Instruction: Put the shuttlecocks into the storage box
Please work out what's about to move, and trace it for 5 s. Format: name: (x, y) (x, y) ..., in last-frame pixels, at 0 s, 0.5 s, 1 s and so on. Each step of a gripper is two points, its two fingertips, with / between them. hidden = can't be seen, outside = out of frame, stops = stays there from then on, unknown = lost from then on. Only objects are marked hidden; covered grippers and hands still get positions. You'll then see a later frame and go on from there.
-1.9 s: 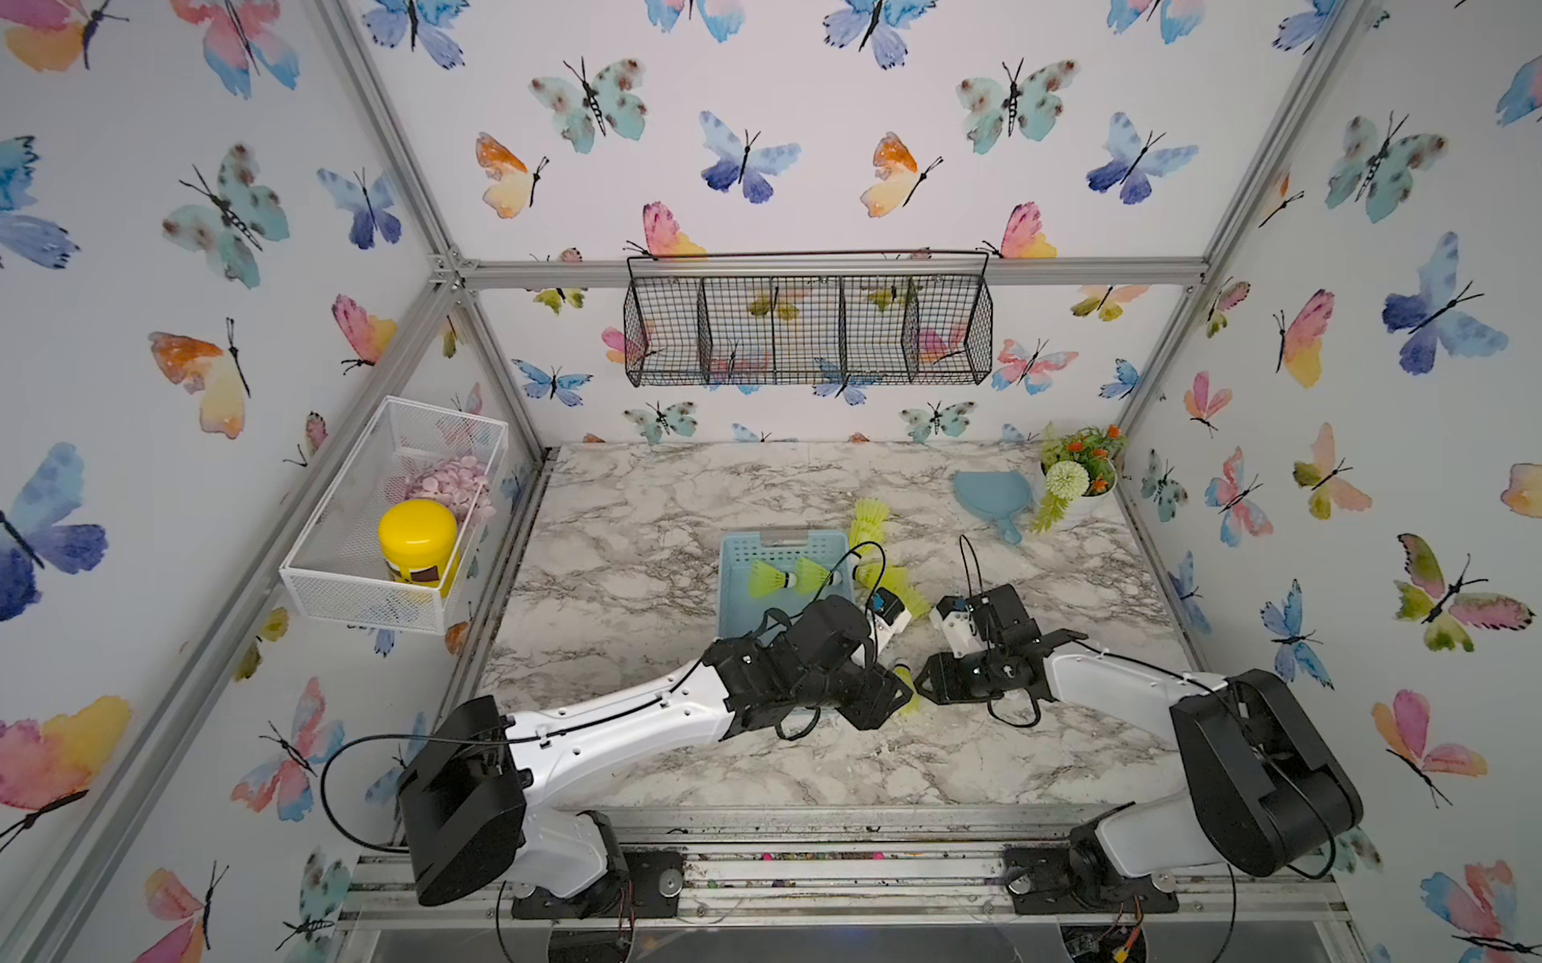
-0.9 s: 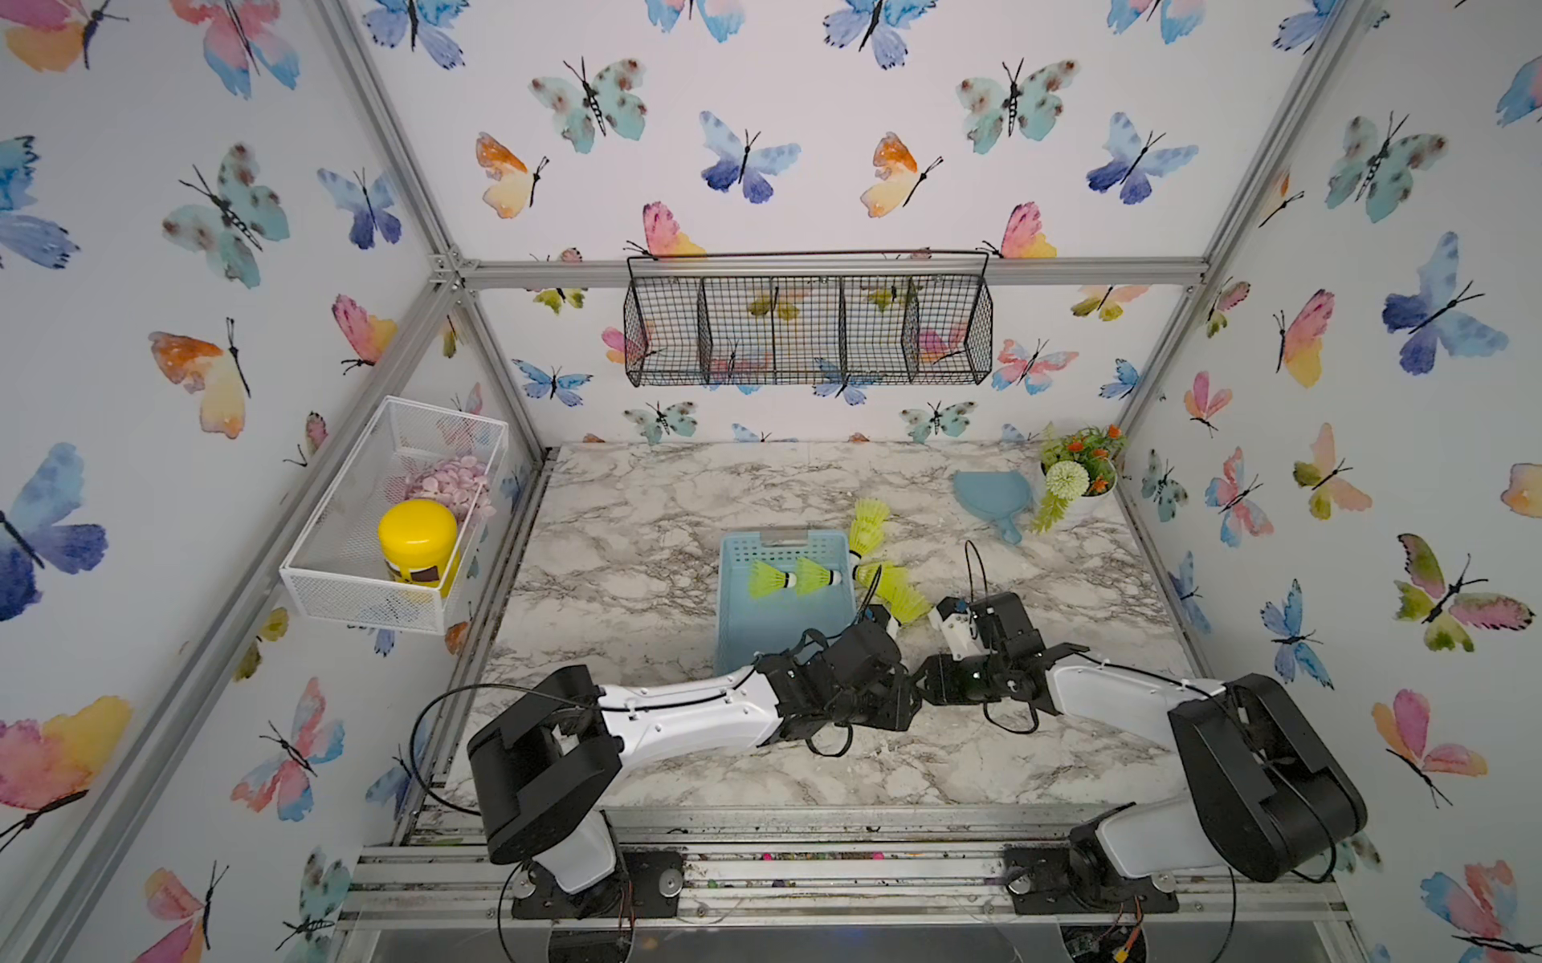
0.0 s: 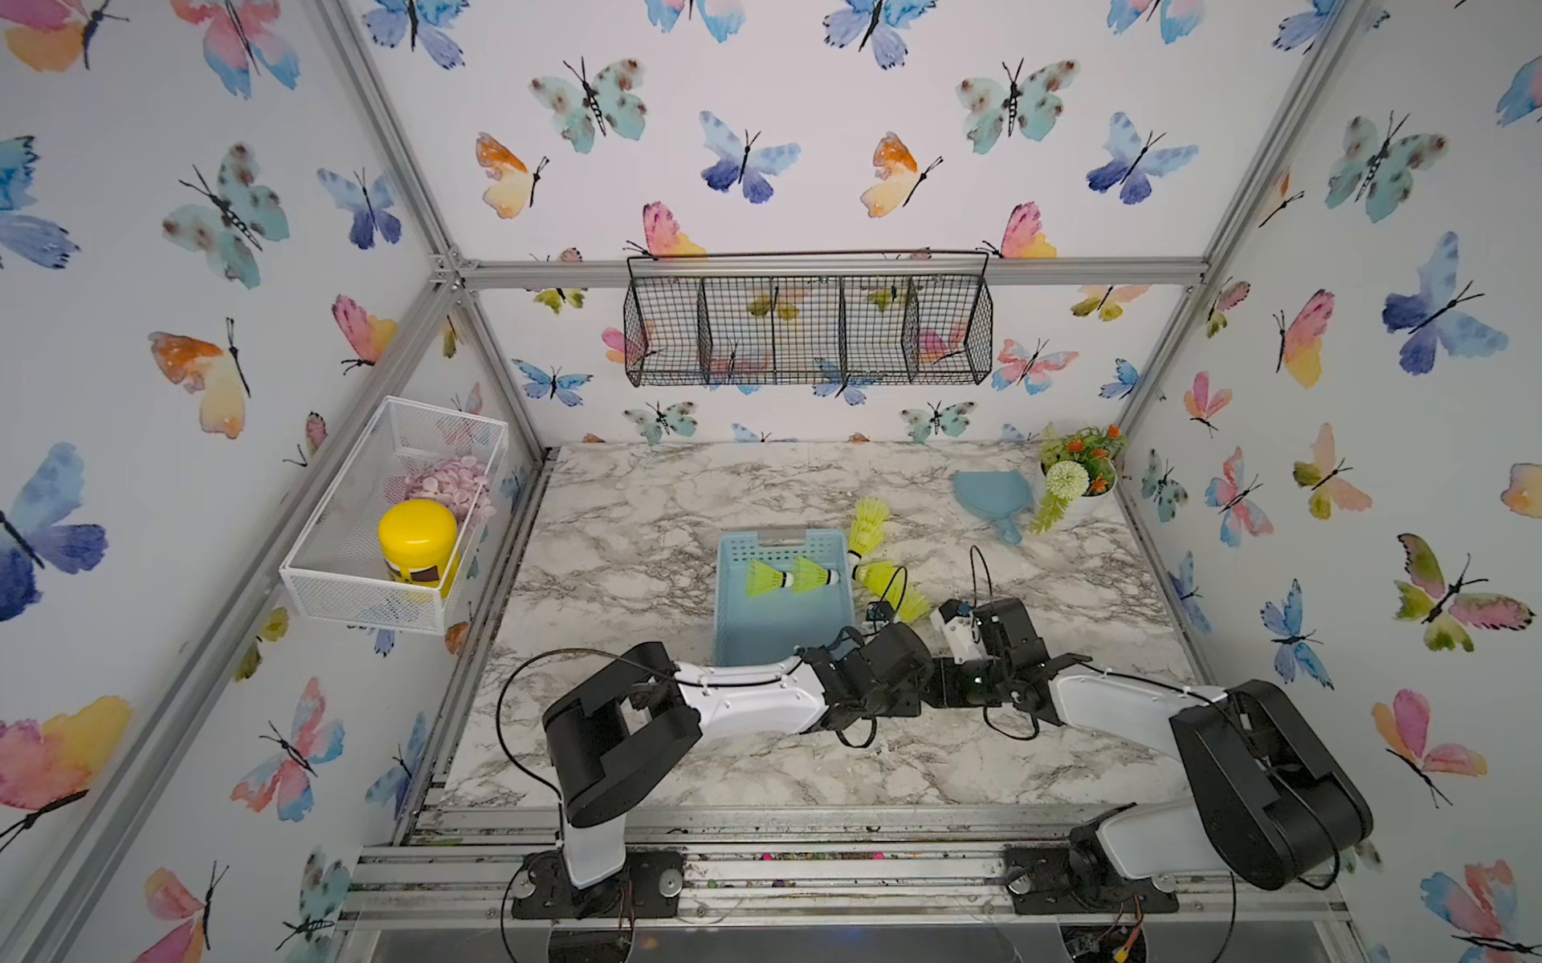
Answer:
left gripper: (918, 701)/(925, 691) (923, 693)/(929, 685) (928, 686)/(932, 679) (860, 650)/(865, 643) (793, 614)/(798, 607) (802, 624)/(807, 616) (812, 624)/(817, 616) stops
right gripper: (920, 698)/(920, 679) (943, 686)/(941, 663) (966, 674)/(961, 648) (958, 670)/(950, 645) (949, 667)/(940, 643) stops

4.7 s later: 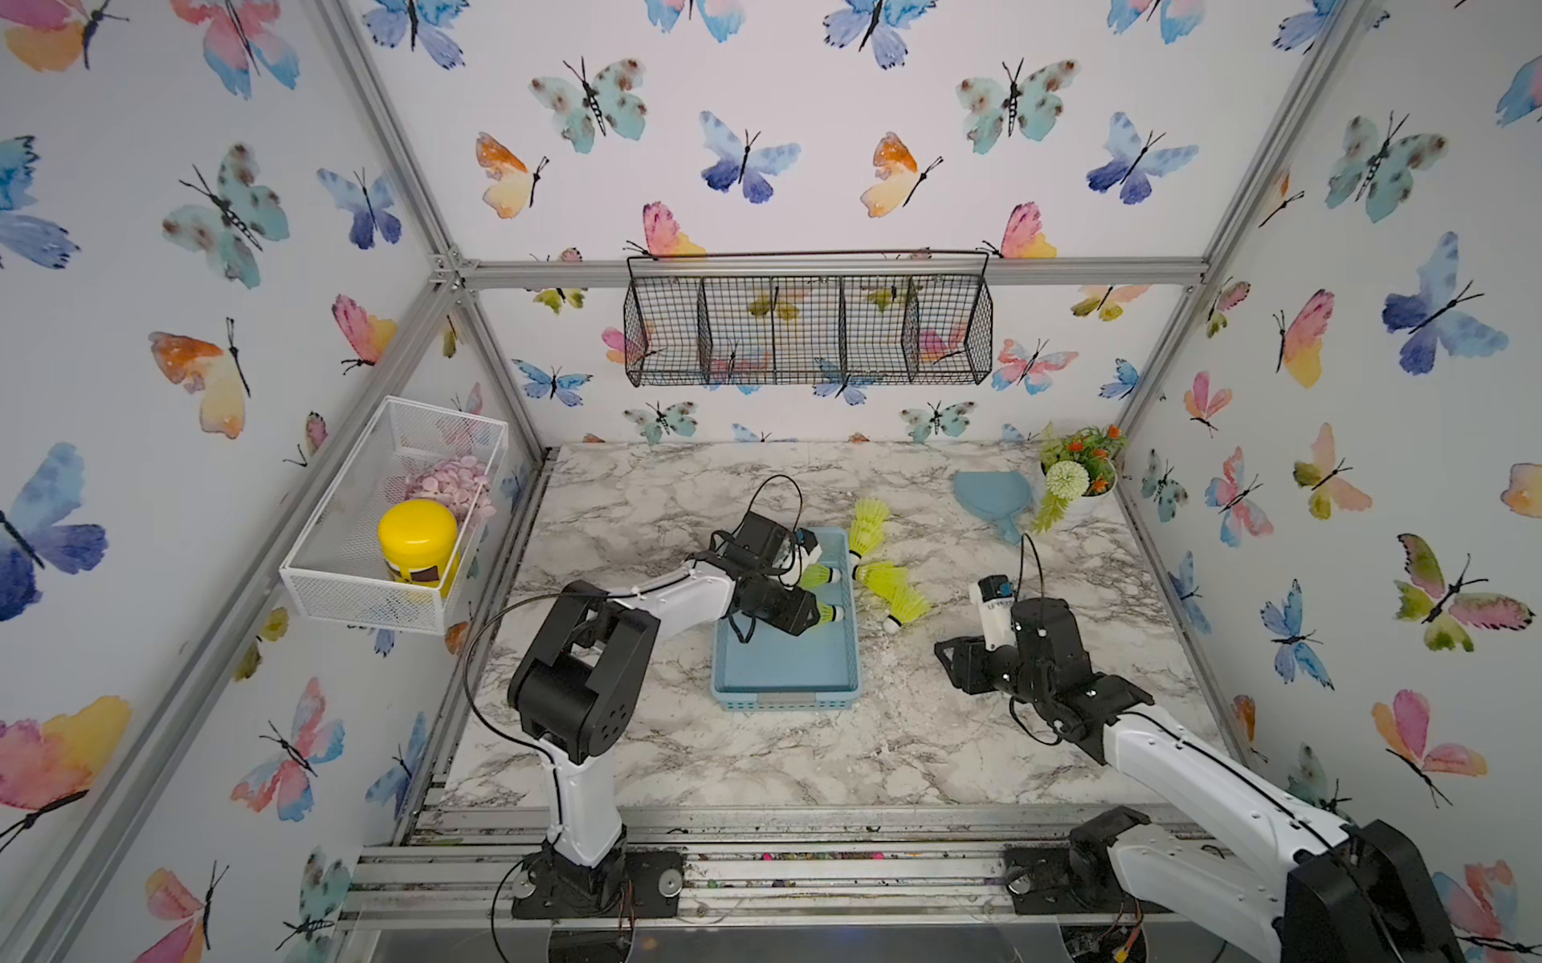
left gripper: (814, 619)/(819, 612) (814, 619)/(822, 606) (814, 619)/(826, 601) (814, 619)/(826, 599) (795, 596)/(805, 576) (731, 588)/(742, 567) (706, 591)/(718, 568) (701, 592)/(713, 568) (700, 590)/(712, 566) (714, 590)/(726, 567) (767, 593)/(781, 573)
right gripper: (944, 667)/(935, 645) (944, 670)/(935, 648) (944, 673)/(935, 652) (943, 678)/(933, 656) (934, 681)/(925, 661) (905, 668)/(896, 647) (887, 645)/(885, 624) (877, 635)/(886, 618) (880, 637)/(884, 627) (890, 646)/(893, 637) (884, 627)/(888, 619)

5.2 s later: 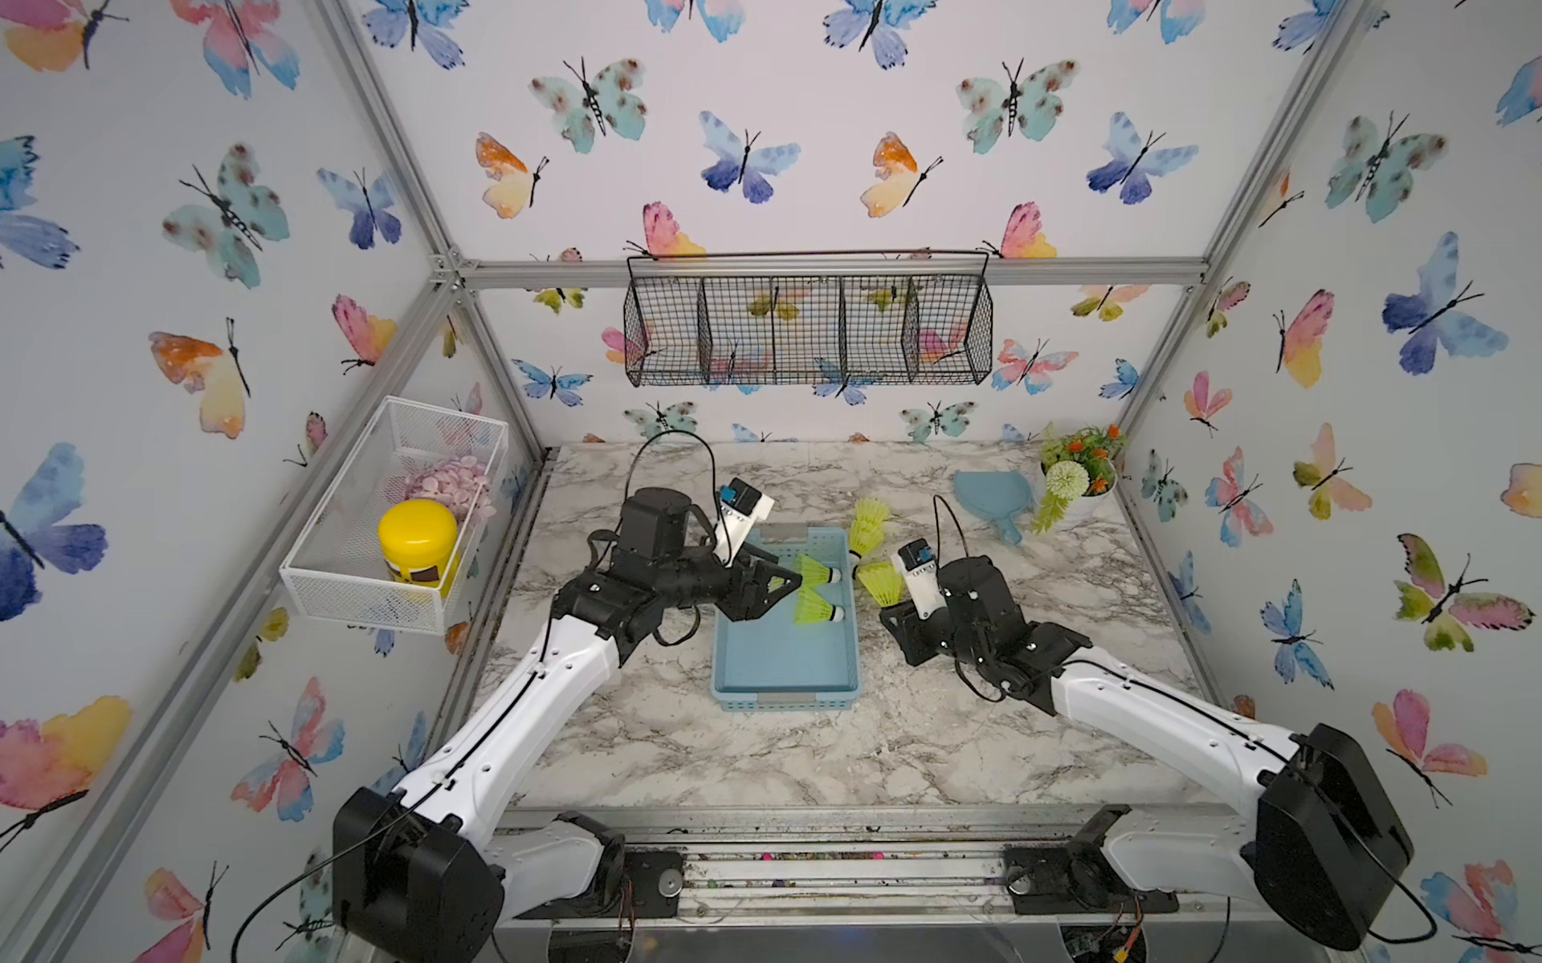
yellow shuttlecock: (889, 595) (865, 597) (863, 597) (855, 597) (808, 577) (779, 589) (761, 604) (765, 608) stops
left gripper: (788, 595)/(802, 575) (846, 590)/(860, 573) (855, 607)/(865, 597) (853, 595)/(860, 587) (802, 577)/(807, 568) (777, 590)/(782, 580) (764, 607)/(769, 597) stops
right gripper: (882, 619)/(887, 612) (865, 624)/(870, 616) (860, 626)/(865, 619) (865, 631)/(891, 604) (905, 630)/(908, 606) (914, 631)/(908, 607) (916, 631)/(908, 607) (914, 637)/(906, 613) (912, 645)/(902, 621) stops

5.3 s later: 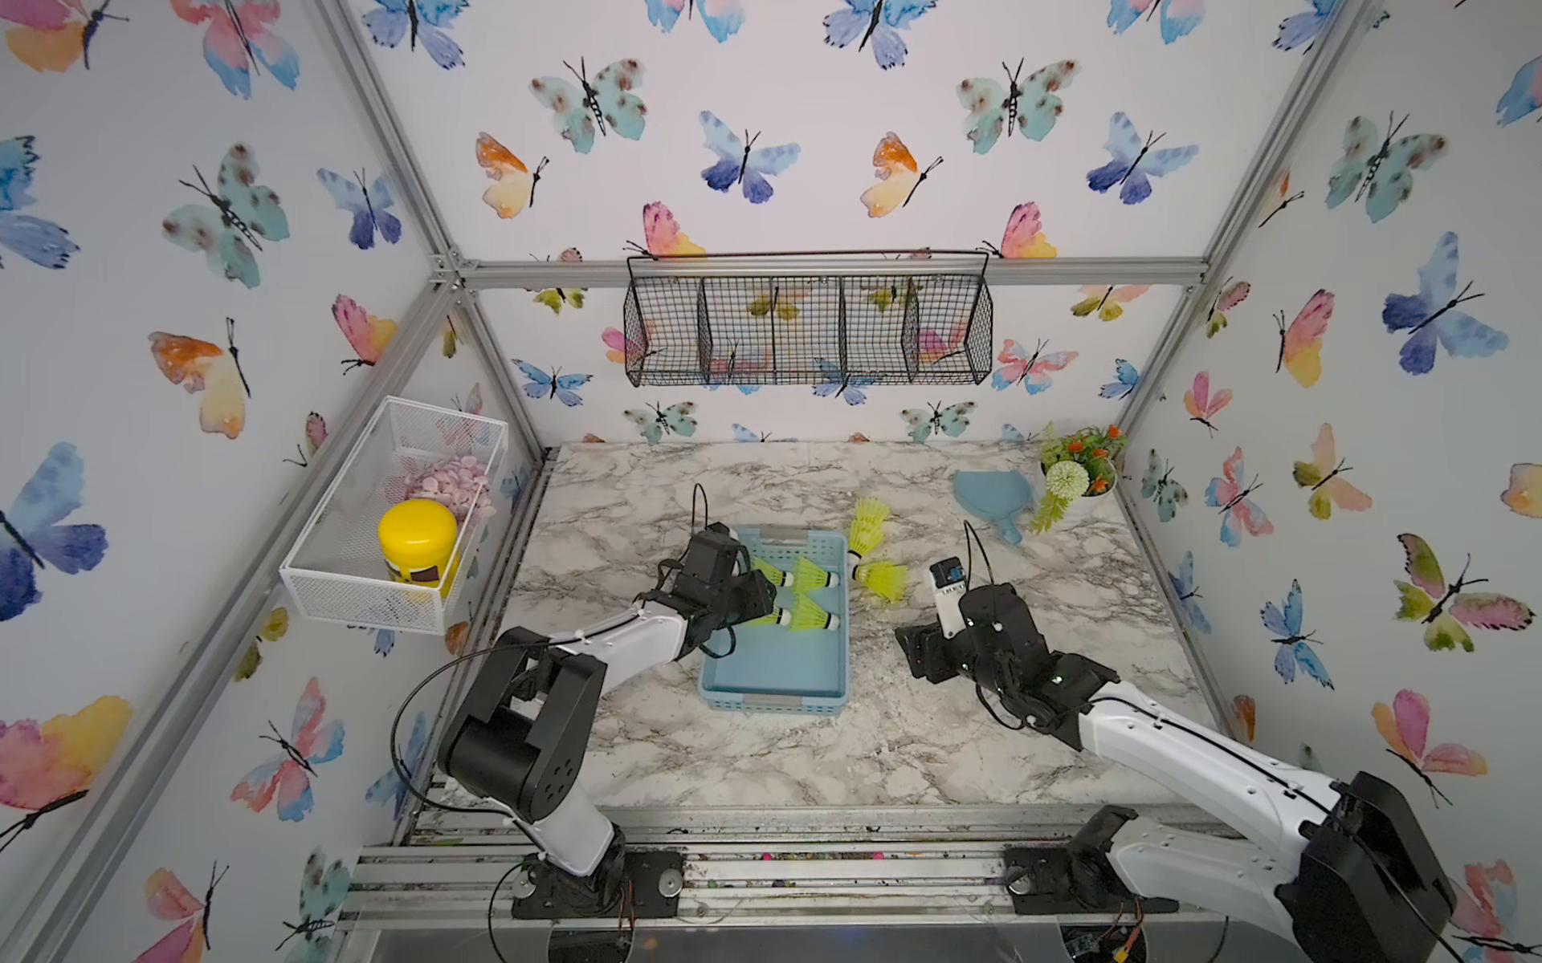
yellow shuttlecock: (882, 580) (882, 580) (882, 580) (882, 580) (882, 580) (893, 576) (931, 602) hidden hidden (894, 614) (895, 614)
left gripper: (766, 609)/(776, 585) (757, 599)/(766, 575) (725, 566)/(735, 539) (708, 576)/(719, 551) (698, 578)/(708, 554) (694, 578)/(704, 554) (694, 578)/(703, 554) (694, 578)/(703, 554) (694, 578)/(703, 554) (710, 581)/(723, 557) (751, 590)/(767, 567)
right gripper: (903, 652)/(896, 628) (913, 648)/(906, 624) (903, 631)/(896, 607) (893, 603)/(891, 583) (887, 587)/(889, 575) (896, 585)/(899, 577) (931, 612)/(934, 605) (914, 625)/(916, 618) (881, 634)/(884, 627) (878, 612)/(880, 604) (901, 607)/(903, 599)

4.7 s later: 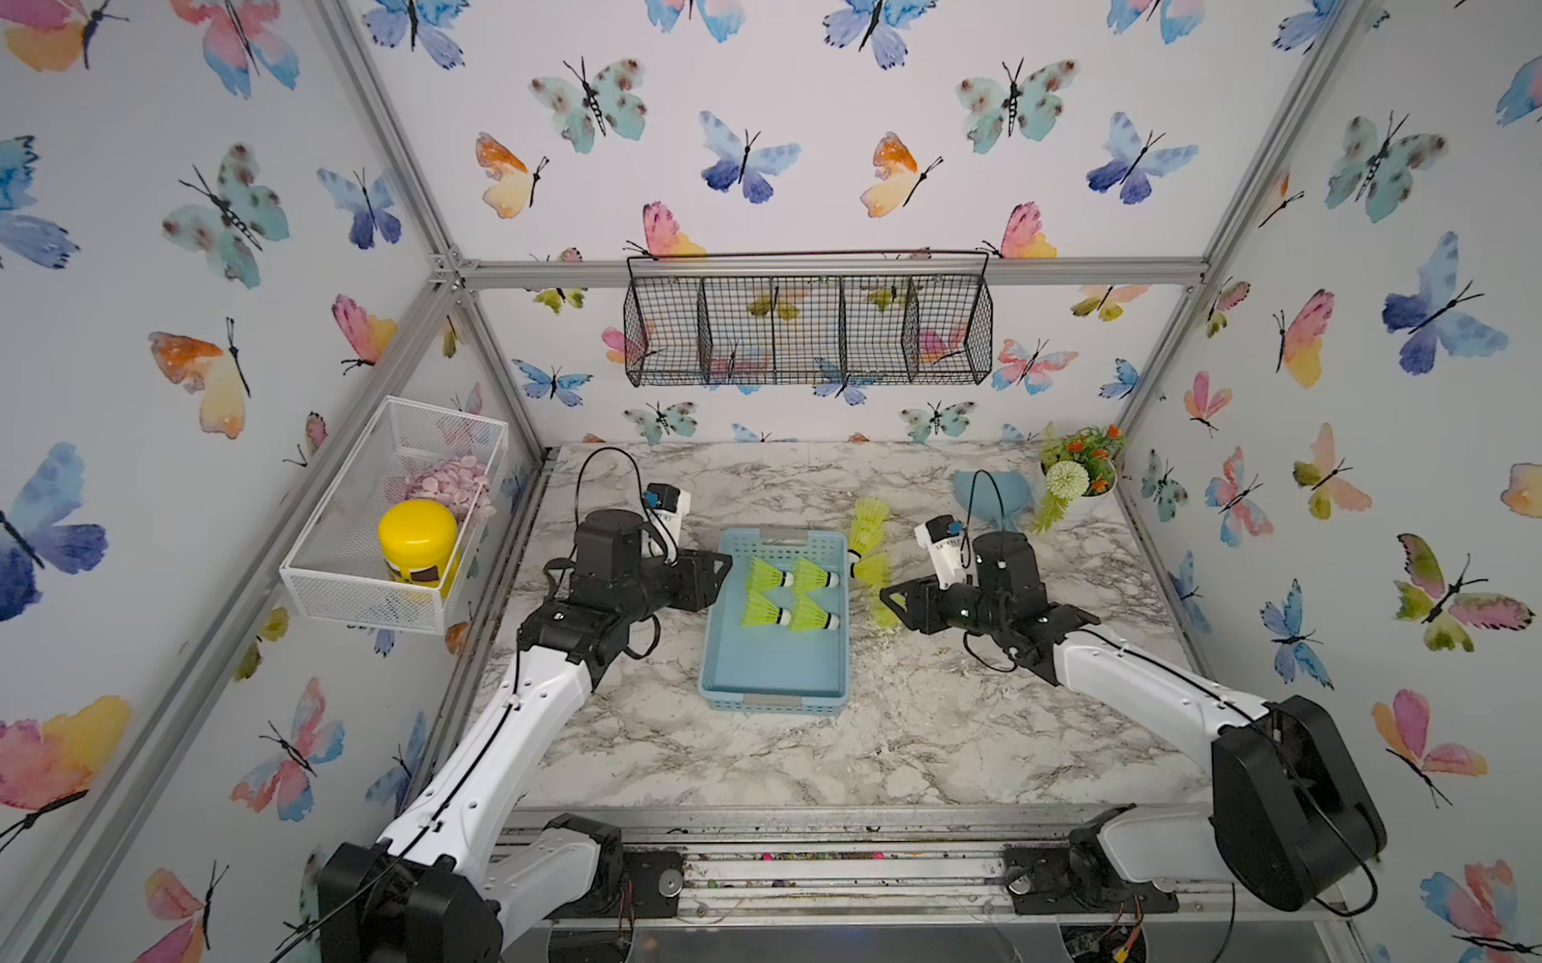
yellow shuttlecock: (894, 614) (896, 614) (898, 618) (898, 622) (896, 624) (897, 623) (899, 619) (904, 607) (919, 567) (850, 559) (807, 605)
left gripper: (718, 583)/(732, 559) (773, 595)/(790, 573) (843, 608)/(857, 586) (899, 620)/(911, 598) (901, 624)/(911, 603) (902, 623)/(911, 607) (904, 621)/(911, 608) (908, 610)/(913, 601) (918, 575)/(921, 566) (837, 568)/(842, 559) (797, 615)/(801, 607)
right gripper: (879, 599)/(882, 592) (916, 612)/(918, 604) (913, 618)/(915, 610) (910, 624)/(913, 614) (909, 624)/(911, 614) (911, 624)/(914, 613) (915, 627)/(916, 608) (931, 627)/(933, 602) (972, 624)/(979, 597) (963, 627)/(961, 602) (954, 630)/(947, 606)

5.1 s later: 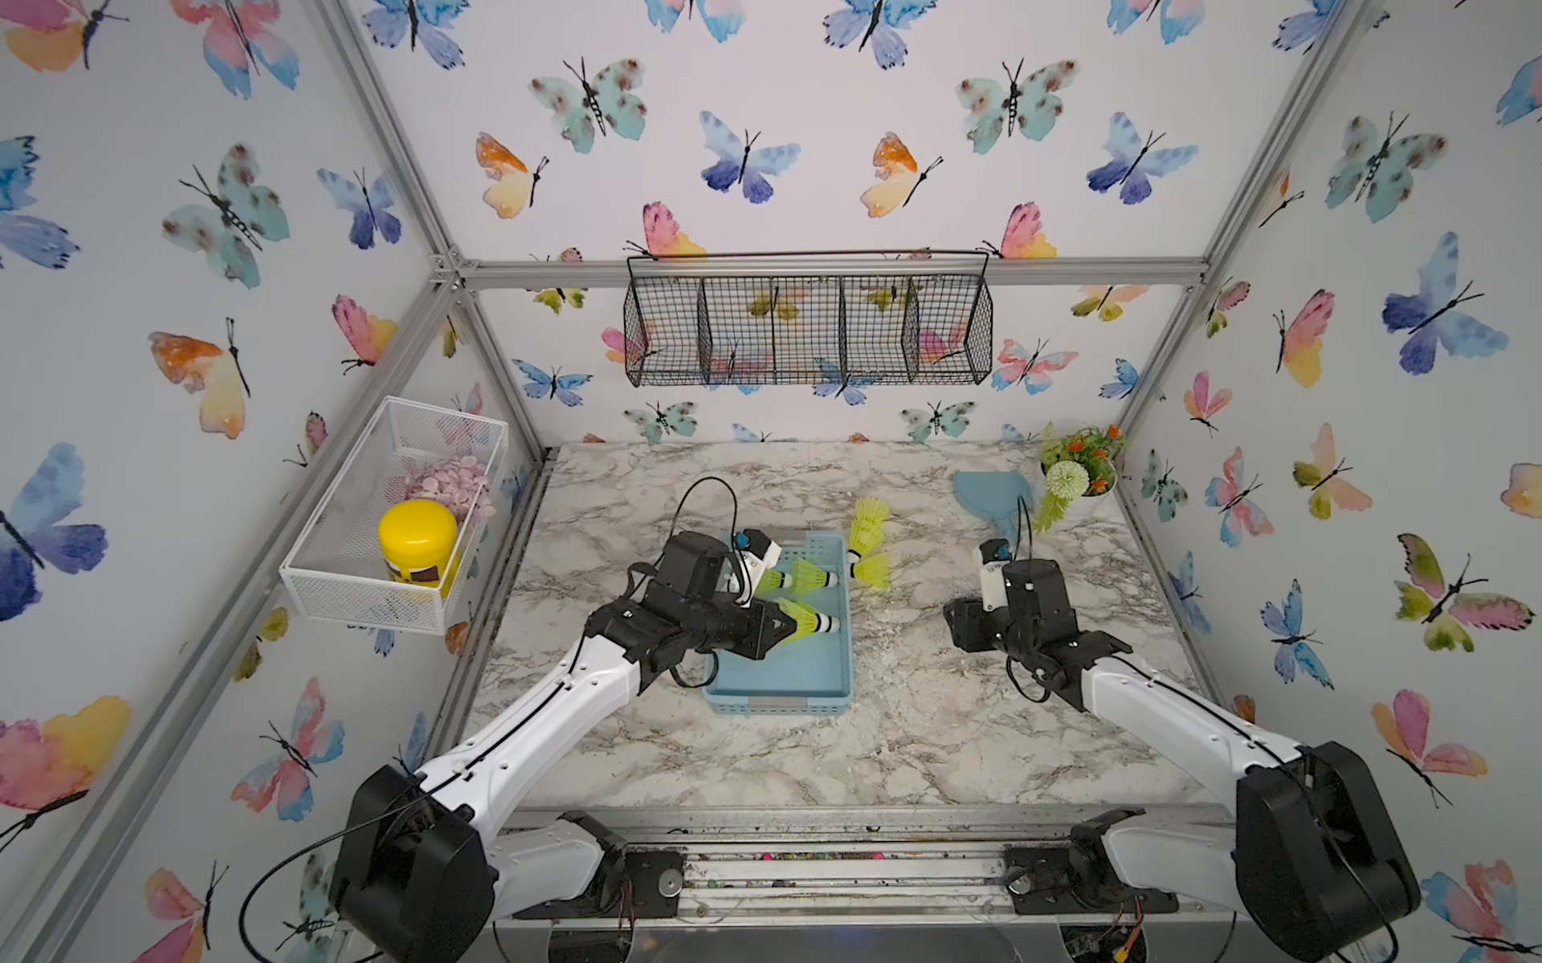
yellow shuttlecock: (802, 621) (808, 648) stops
yellow shuttlecock: (867, 568) (867, 568) (867, 568) (867, 568) (867, 568) (867, 568) (867, 568) (867, 568) (876, 571) (899, 587) (928, 619)
left gripper: (793, 631)/(798, 624) (801, 653)/(806, 646) (809, 666)/(814, 659) (814, 657)/(818, 650) (810, 658)/(819, 644) (777, 632)/(790, 613) (732, 593)/(746, 571) (702, 599)/(717, 578) (698, 597)/(713, 575) stops
right gripper: (952, 631)/(944, 607) (952, 629)/(946, 605) (952, 628)/(947, 604) (952, 628)/(947, 604) (952, 628)/(947, 604) (938, 626)/(931, 604) (915, 620)/(906, 601) (883, 586)/(878, 572) (881, 580)/(884, 570) (901, 595)/(903, 586) (928, 631)/(930, 624)

